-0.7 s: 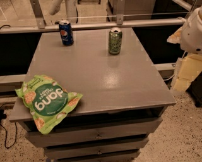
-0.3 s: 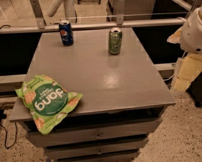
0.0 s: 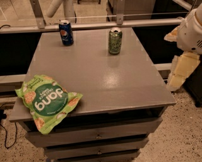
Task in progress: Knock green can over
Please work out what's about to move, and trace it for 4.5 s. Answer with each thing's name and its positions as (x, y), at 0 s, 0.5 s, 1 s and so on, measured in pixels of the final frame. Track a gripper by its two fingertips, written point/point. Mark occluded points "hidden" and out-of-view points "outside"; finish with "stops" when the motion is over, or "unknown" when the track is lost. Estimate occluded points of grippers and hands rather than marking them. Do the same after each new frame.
green can: (115, 41) (115, 41) (115, 41) (115, 41) (115, 41) (115, 41) (111, 42) (104, 44) (95, 50) (89, 55)
robot gripper: (170, 89)/(165, 38) (155, 75)/(156, 33) (140, 66)/(145, 31) (126, 60)/(134, 31) (119, 59)/(129, 34) (115, 58)/(125, 35) (111, 56)/(117, 35) (108, 56)/(111, 35) (110, 59)/(110, 36) (117, 59)/(116, 35)

